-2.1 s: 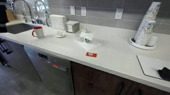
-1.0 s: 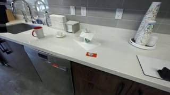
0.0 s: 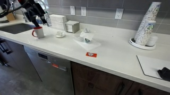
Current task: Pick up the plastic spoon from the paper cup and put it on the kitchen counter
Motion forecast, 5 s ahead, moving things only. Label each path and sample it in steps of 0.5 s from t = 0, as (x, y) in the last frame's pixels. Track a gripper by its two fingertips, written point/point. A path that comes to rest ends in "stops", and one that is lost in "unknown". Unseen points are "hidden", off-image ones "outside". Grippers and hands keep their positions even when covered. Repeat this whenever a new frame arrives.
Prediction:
gripper: (46, 23)/(39, 27) (58, 20)/(53, 25) (63, 20)/(58, 26) (63, 19)/(58, 25) (70, 22)/(64, 27) (77, 25)/(71, 29) (80, 27)/(74, 31) (81, 27)/(75, 31) (83, 27)/(77, 31) (83, 29)/(79, 32) (83, 29)/(81, 31)

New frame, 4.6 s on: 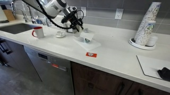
white plastic spoon: (84, 34) (84, 34) (84, 34) (85, 33) (85, 33) (85, 32) (85, 32) (85, 31) (84, 29) (83, 29) (81, 31)
white paper napkin: (87, 36) (87, 36) (87, 36) (87, 36) (87, 36) (88, 36) (87, 39) (86, 41) stops
small grey packet: (86, 31) (86, 31) (86, 31) (86, 31) (85, 33) (83, 35) (80, 42) (79, 45) stops
gripper: (83, 29)/(79, 31) (83, 29)/(81, 31) (83, 29)/(81, 31) (83, 30)/(81, 31) (83, 29)/(82, 30) (82, 30)/(82, 30) (82, 30)/(82, 30) (82, 30)/(82, 30) (82, 28)/(82, 28) (78, 25)/(77, 25) (74, 27)/(74, 27)

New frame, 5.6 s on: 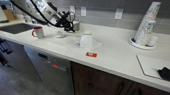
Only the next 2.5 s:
white plastic spoon: (78, 32) (80, 36) (82, 37) (82, 37) (81, 38) (79, 41)
gripper: (75, 32)/(75, 32) (76, 36)/(76, 36) (78, 35)/(78, 35) (79, 36)/(79, 36) (80, 35)/(78, 36) (77, 31)/(71, 34)

